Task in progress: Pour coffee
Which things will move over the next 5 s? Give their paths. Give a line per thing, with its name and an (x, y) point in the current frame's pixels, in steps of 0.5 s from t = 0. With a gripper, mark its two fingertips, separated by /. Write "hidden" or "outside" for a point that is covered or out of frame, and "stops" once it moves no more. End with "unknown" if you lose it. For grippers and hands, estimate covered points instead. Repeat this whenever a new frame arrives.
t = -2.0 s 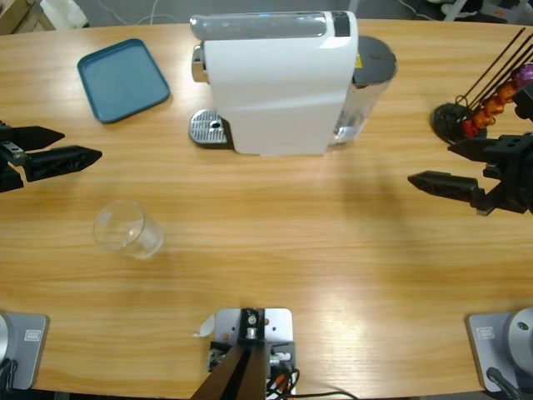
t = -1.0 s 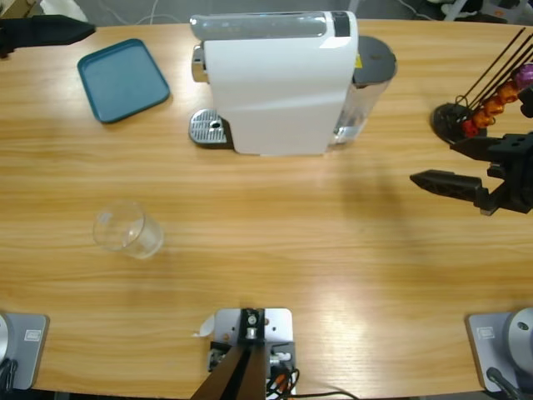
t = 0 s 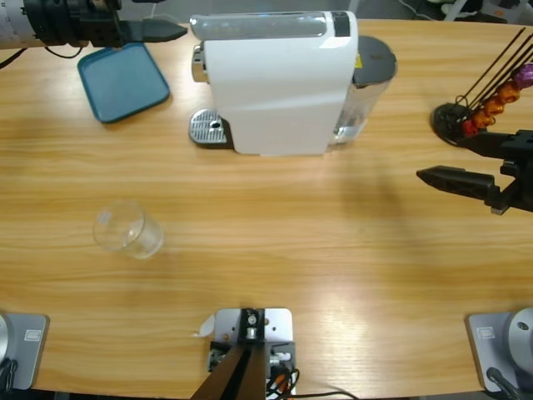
silver coffee machine lever: (258, 26) (259, 26) (259, 25) (300, 11) (319, 5) stops
robot's left gripper: (168, 23)/outside (173, 10)/(173, 10) (175, 10)/(175, 10) outside outside outside/(48, 112) outside/(33, 124) stops
robot's right gripper: (444, 180)/(480, 150) (444, 180)/(480, 150) (445, 179)/(481, 150) (446, 179)/(482, 150) (453, 170)/(493, 144) outside (525, 82)/outside (524, 84)/outside (528, 84)/outside outside outside

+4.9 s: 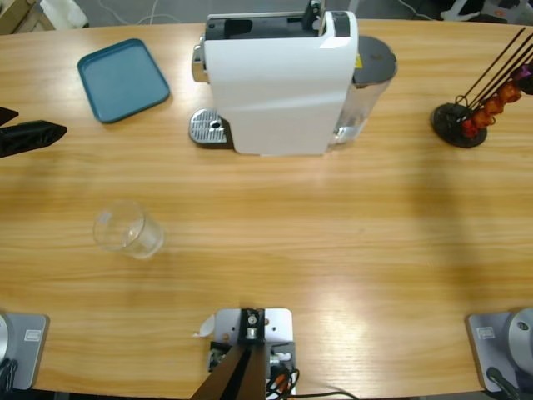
purple coffee capsule: (522, 76) hidden hidden (478, 18) (317, 31) (212, 28) (215, 16) (229, 6) (229, 11) (227, 17) (227, 19)
robot's left gripper: outside/(36, 126) outside/(42, 130) outside/(44, 131) outside/(46, 133) (5, 114)/(52, 136) (9, 116)/(56, 138) (11, 117)/(58, 139) stops
robot's right gripper: outside outside outside outside outside (234, 2)/(234, 2) outside outside (251, 0)/(251, 0) outside (247, 16)/outside

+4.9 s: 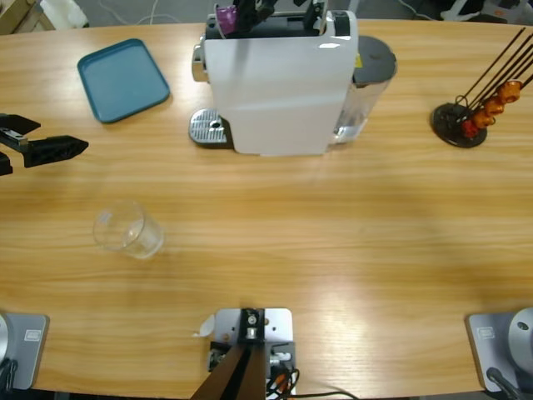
silver coffee machine lever: (321, 5) (321, 5) (321, 5) (321, 5) (321, 5) (321, 5) (316, 4) (310, 3) hidden hidden hidden
robot's right gripper: (247, 10)/outside (246, 19)/outside outside outside outside outside outside outside outside outside outside

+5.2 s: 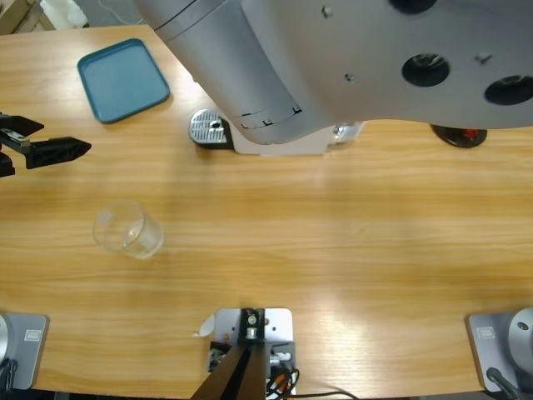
robot's left gripper: (19, 121)/(65, 144) (19, 121)/(65, 144) (19, 121)/(65, 144) (21, 121)/(66, 144) (22, 122)/(67, 145) (20, 121)/(70, 147) (22, 122)/(66, 146) (8, 163)/(38, 208) (67, 201)/(115, 228) (82, 229)/(131, 254) (106, 238)/(156, 260)
robot's right gripper: outside outside (219, 7)/(219, 7) (218, 17)/(218, 17) (212, 36)/(212, 36) (201, 19)/outside (415, 56)/(493, 7) (414, 169)/(466, 114) (407, 206)/(452, 150) (402, 229)/(443, 172) (403, 234)/(443, 175)

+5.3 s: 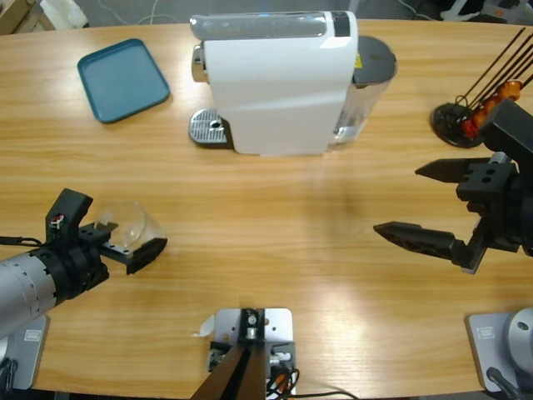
clear glass cup: (130, 229) (128, 195) (127, 161) (125, 127) (149, 119) (173, 111) (192, 108) (200, 110) stops
robot's left gripper: (105, 239)/(155, 259) (125, 241)/(139, 247) (97, 186)/(109, 195) (119, 121)/(126, 125) (159, 104)/(166, 109) (175, 100)/(182, 105) (195, 100)/(202, 105) (187, 94)/(219, 120) (170, 102)/(202, 131) (10, 97)/(49, 126) (17, 116)/(54, 137)
robot's right gripper: (402, 238)/(440, 179) (401, 239)/(438, 180) (400, 241)/(437, 182) (399, 239)/(435, 181) (400, 236)/(436, 180) (401, 234)/(435, 182) (402, 234)/(434, 182) (403, 230)/(435, 179) (402, 234)/(434, 183) (421, 196)/(433, 181) outside

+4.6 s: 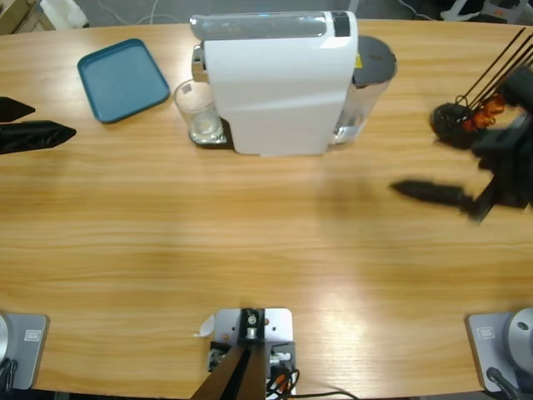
robot's left gripper: (3, 100)/(41, 126) (18, 116)/(55, 138) (23, 117)/(59, 137) (24, 117)/(60, 137) (24, 117)/(60, 137) (25, 118)/(61, 138) (25, 118)/(61, 138) (25, 118)/(62, 138) (32, 120)/(70, 143) (42, 122)/(77, 145) (42, 122)/(77, 145)
robot's right gripper: (440, 160)/(440, 160) outside outside outside (358, 5)/(358, 5) (359, 5)/(359, 5) (356, 9)/(356, 9) outside (409, 154)/(457, 108) (401, 190)/(442, 141) (396, 197)/(435, 148)

